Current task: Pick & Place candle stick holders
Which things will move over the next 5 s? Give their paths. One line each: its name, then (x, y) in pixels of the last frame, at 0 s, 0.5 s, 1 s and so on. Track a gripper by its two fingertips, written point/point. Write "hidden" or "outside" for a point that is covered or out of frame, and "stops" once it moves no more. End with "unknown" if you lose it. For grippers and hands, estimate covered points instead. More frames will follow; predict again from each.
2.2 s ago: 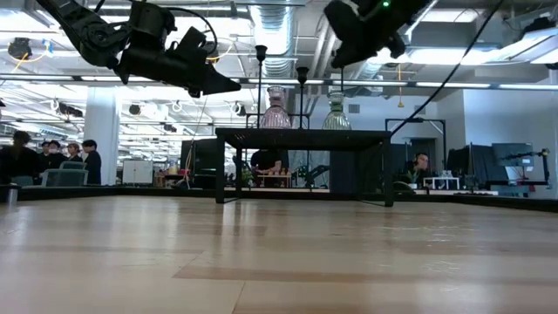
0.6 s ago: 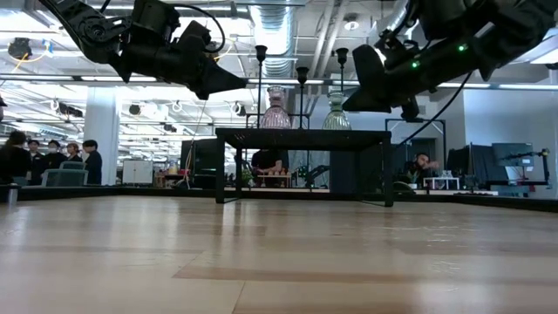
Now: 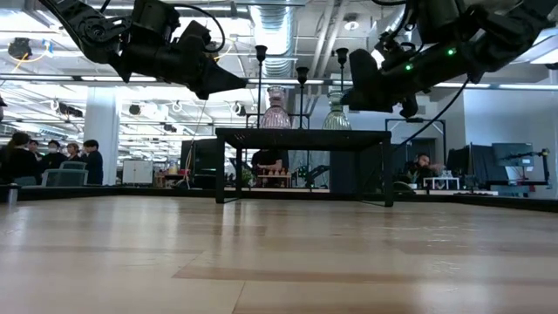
robot's right gripper: (341, 104)/(348, 108) (326, 103)/(344, 111) (322, 109)/(340, 115) (323, 109)/(339, 115) (326, 110)/(337, 114) (325, 109)/(333, 112) (326, 109)/(334, 113) (330, 109)/(338, 112) (328, 110)/(341, 114) (328, 102)/(344, 108) (350, 72)/(363, 81)

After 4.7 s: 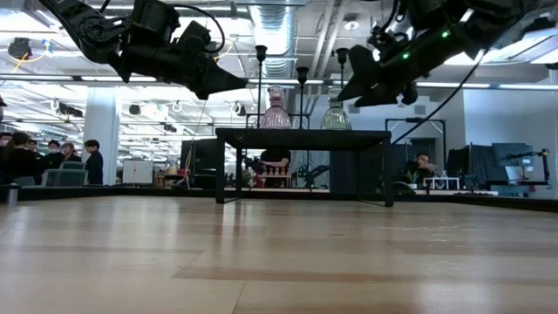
robot's left gripper: (245, 86)/(245, 86) (245, 85)/(245, 84) (239, 61)/(239, 61) (232, 38)/(232, 38) (197, 16)/(197, 16) (174, 31)/(174, 31) (159, 28)/(159, 28) stops
robot's right gripper: (338, 99)/(353, 104) (355, 49)/(361, 59) (361, 38)/(361, 38) (369, 34)/(369, 34) (403, 4)/(403, 4) outside (440, 0)/(440, 0) (449, 17)/(449, 17) (437, 42)/(437, 42) (439, 55)/(439, 55) (446, 70)/(446, 70)

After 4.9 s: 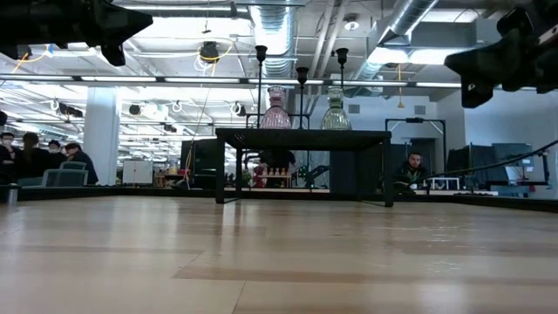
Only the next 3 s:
robot's left gripper: (158, 27)/(157, 27) (158, 27)/(157, 26) (162, 35)/(162, 34) outside (145, 40)/(145, 39) (139, 75)/(138, 74) (135, 89)/(135, 88)

